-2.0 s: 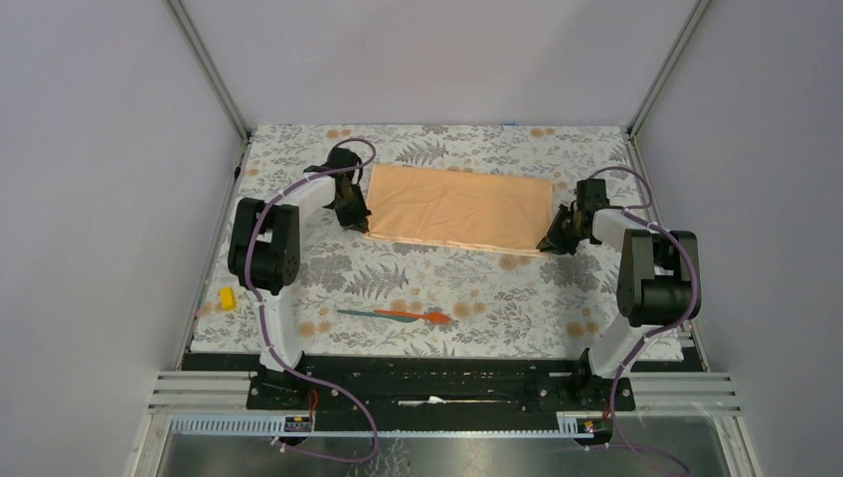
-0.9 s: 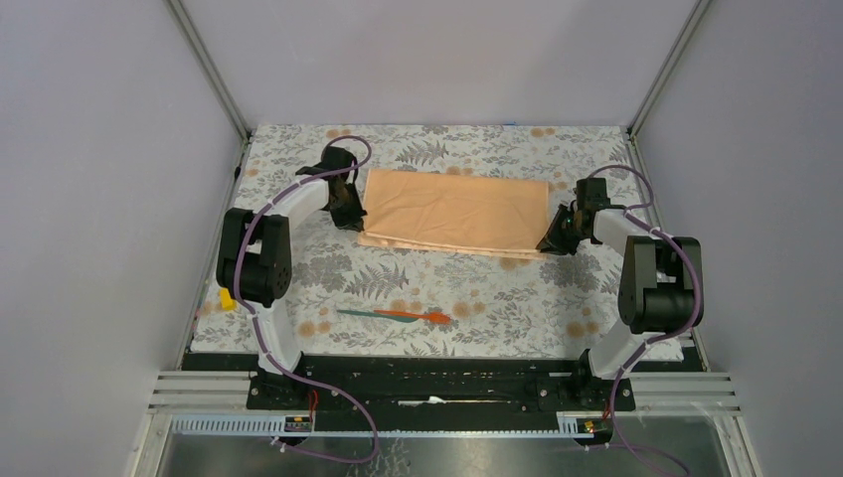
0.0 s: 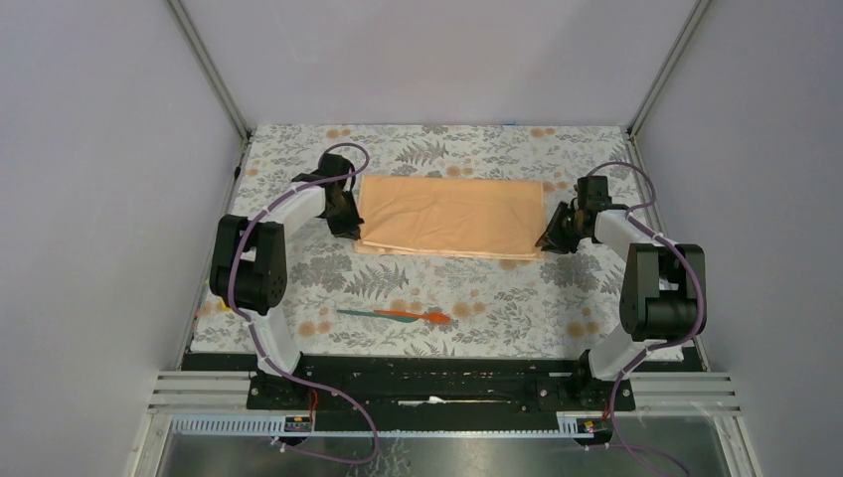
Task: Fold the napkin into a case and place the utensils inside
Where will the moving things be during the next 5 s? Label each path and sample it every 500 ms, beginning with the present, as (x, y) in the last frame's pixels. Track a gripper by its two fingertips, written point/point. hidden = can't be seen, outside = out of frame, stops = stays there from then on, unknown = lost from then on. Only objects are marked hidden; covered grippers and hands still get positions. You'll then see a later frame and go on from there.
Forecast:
robot's left gripper: (358, 237)/(358, 237) (349, 240)/(362, 235) (352, 249)/(366, 242) (349, 247)/(365, 240) (355, 238)/(369, 230) (349, 246)/(359, 241) (350, 252)/(355, 250) stops

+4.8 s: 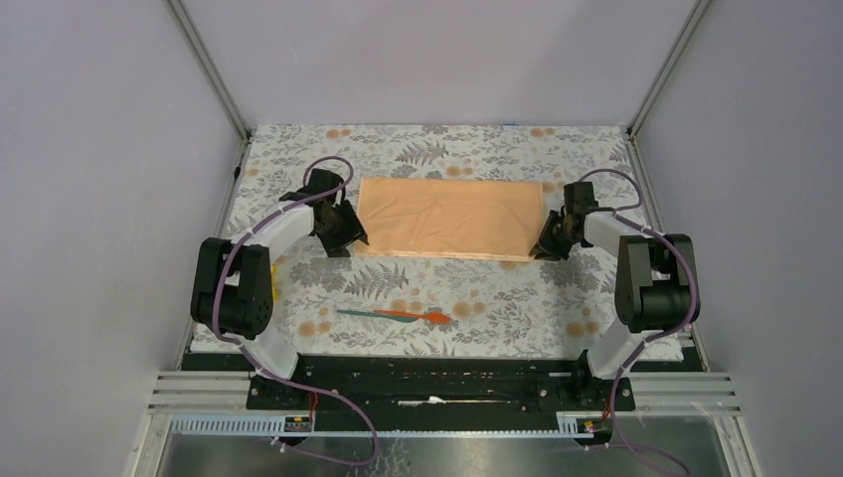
robot's left gripper: (349, 254)/(366, 243) (356, 260)/(364, 246) (355, 254)/(359, 244) (355, 254)/(355, 254) (344, 270)/(358, 250) (387, 198)/(404, 175) (378, 195)/(390, 172) (382, 179)/(394, 156) (376, 184)/(386, 161) (364, 186)/(377, 163) (362, 160)/(384, 143)
robot's right gripper: (531, 254)/(535, 256) (531, 255)/(535, 257) (531, 255)/(535, 257) (531, 255)/(536, 257) (533, 248)/(546, 254) (490, 174)/(505, 193) (503, 174)/(513, 195) (478, 173)/(493, 192) (463, 168)/(474, 187) (526, 168)/(536, 190) (532, 198)/(557, 213)

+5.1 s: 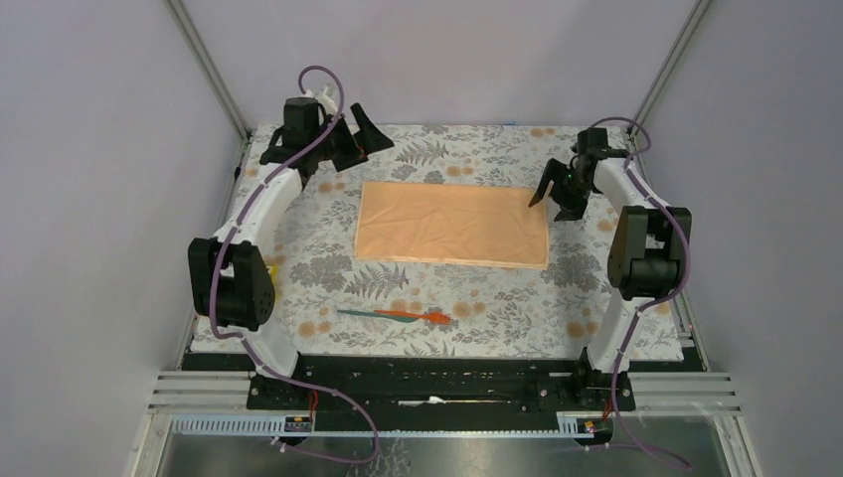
orange cloth napkin: (453, 225) (453, 225) (453, 225) (466, 228) (495, 235) (475, 232) (428, 220) (438, 223) (482, 235) (499, 240) (499, 240)
robot's left gripper: (367, 157)/(391, 143) (377, 181)/(405, 172) (375, 179)/(404, 171) (374, 177)/(403, 169) (377, 181)/(405, 172) (376, 179)/(404, 170) (368, 176)/(396, 166) (361, 175)/(389, 164) (364, 176)/(391, 165) stops
robot's right gripper: (532, 205)/(555, 218) (531, 235)/(553, 243) (535, 241)/(548, 244) (543, 242)/(543, 242) (589, 254)/(589, 254) (531, 248)/(531, 248) (460, 240)/(460, 240) (508, 250)/(508, 250) (591, 259)/(591, 259) (565, 245)/(565, 245) (591, 263)/(608, 267)

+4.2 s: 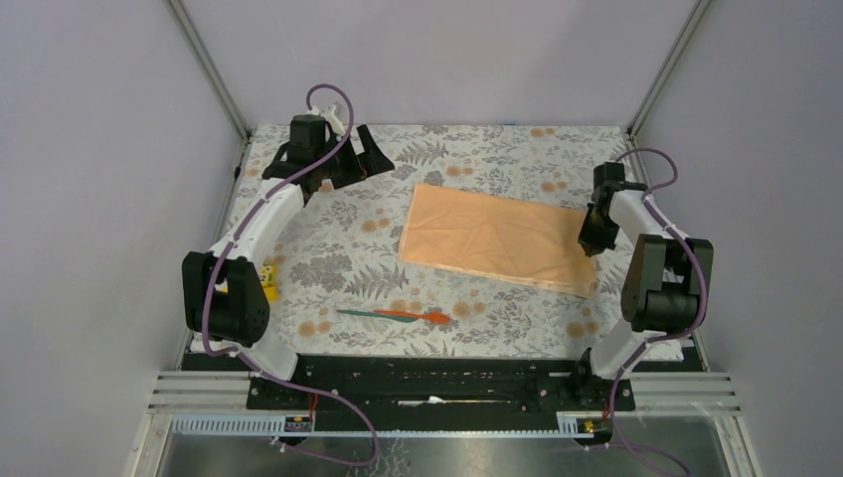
orange cloth napkin: (499, 240) (499, 240) (499, 240) (499, 240) (499, 240) (502, 241) (518, 245) (485, 240) (473, 239) (466, 240) (460, 241)
robot's left gripper: (364, 176)/(392, 165) (366, 176)/(393, 165) (370, 175)/(396, 164) (377, 177)/(402, 166) (380, 177)/(404, 165) (380, 177)/(404, 165) (383, 178)/(407, 166) (381, 178)/(406, 167) (376, 177)/(401, 165) stops
robot's right gripper: (588, 254)/(588, 254) (570, 245)/(570, 245) (582, 261)/(608, 269) (575, 250)/(605, 262) (580, 262)/(599, 269) (585, 262)/(585, 262) (607, 268)/(607, 268) (506, 237)/(506, 237) (457, 231)/(457, 231) (446, 231)/(446, 231) (439, 234)/(439, 234)

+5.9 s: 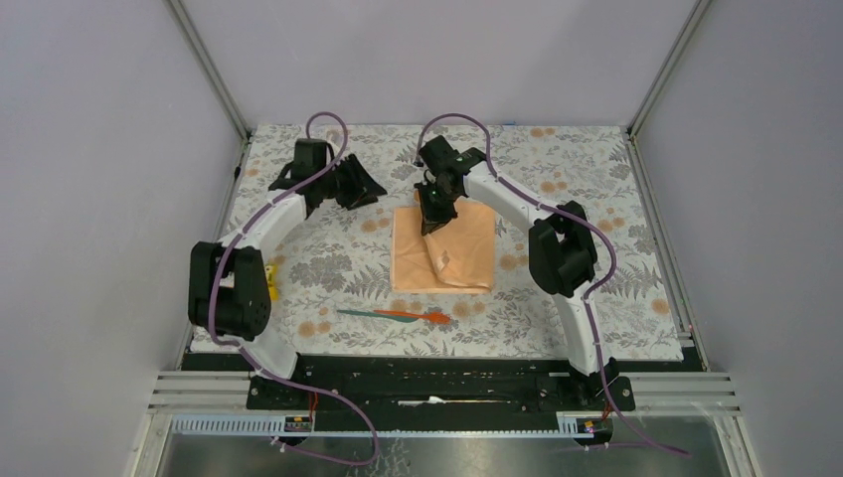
orange cloth napkin: (444, 248) (441, 250) (438, 252) (436, 252) (435, 252) (431, 252) (429, 252) (431, 251) (440, 241) (443, 230) (447, 226)
robot's left gripper: (378, 198)/(386, 191) (394, 250)/(394, 250) (393, 254)/(393, 254) (393, 254)/(393, 254) (390, 254)/(391, 253) (353, 254)/(367, 244) (369, 260)/(386, 251) (368, 257)/(385, 248) (369, 236)/(388, 226) (377, 215)/(398, 204) (384, 224)/(397, 219)
robot's right gripper: (424, 234)/(424, 234) (421, 239)/(421, 239) (408, 247)/(408, 247) (406, 249)/(406, 249) (394, 248)/(403, 248) (450, 242)/(470, 247) (471, 286)/(491, 293) (472, 281)/(479, 284) (496, 242)/(497, 243) (495, 181)/(516, 183) (484, 247)/(501, 256)

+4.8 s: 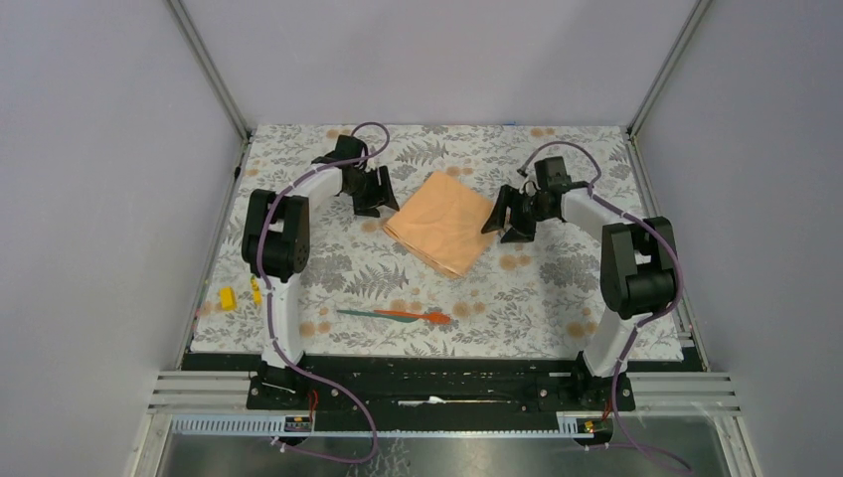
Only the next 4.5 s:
orange cloth napkin: (444, 224) (450, 230) (452, 235) (453, 241) stops
robot's left gripper: (380, 215)/(398, 209) (402, 269)/(410, 263) (397, 278)/(407, 273) (409, 280)/(417, 277) (410, 280)/(411, 280) (399, 286)/(410, 282) (416, 274)/(418, 273) (412, 281)/(417, 279) (417, 276)/(419, 275) (415, 283)/(416, 283)
robot's right gripper: (482, 231)/(500, 240) (490, 254)/(508, 261) (496, 263)/(513, 269) (503, 267)/(509, 269) (506, 268)/(506, 268) (502, 268)/(513, 272) (474, 217)/(487, 224) (479, 201)/(491, 210) (405, 216)/(417, 222) (392, 223)/(405, 231)

